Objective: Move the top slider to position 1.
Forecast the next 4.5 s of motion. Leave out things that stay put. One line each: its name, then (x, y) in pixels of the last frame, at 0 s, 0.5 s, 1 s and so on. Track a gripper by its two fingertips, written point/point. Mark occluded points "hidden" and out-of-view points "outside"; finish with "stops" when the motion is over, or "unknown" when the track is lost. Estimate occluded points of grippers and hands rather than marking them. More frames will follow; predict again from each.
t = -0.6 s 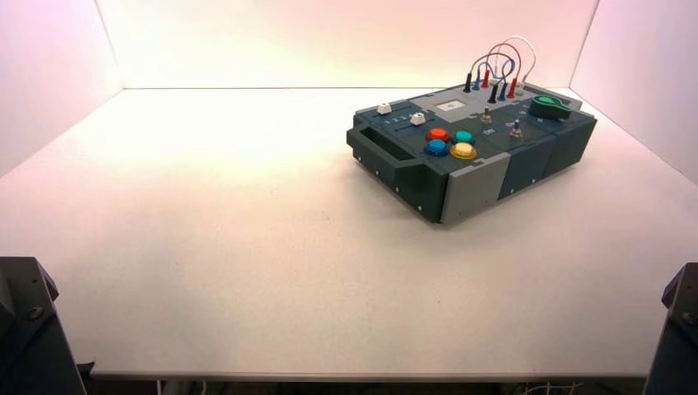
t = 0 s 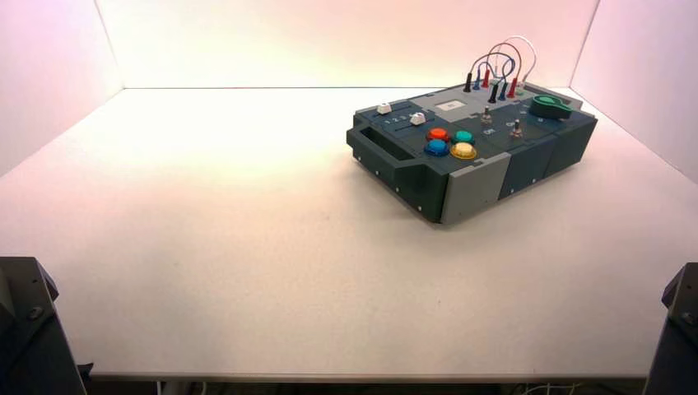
robot's right gripper: outside (486, 10)/(487, 10) (429, 81)/(429, 81) (404, 86)/(404, 86) (397, 98)/(397, 98) (401, 101)/(402, 101) (398, 99)/(398, 99) (393, 101)/(393, 101) (386, 103)/(386, 103) (381, 85)/(381, 85)

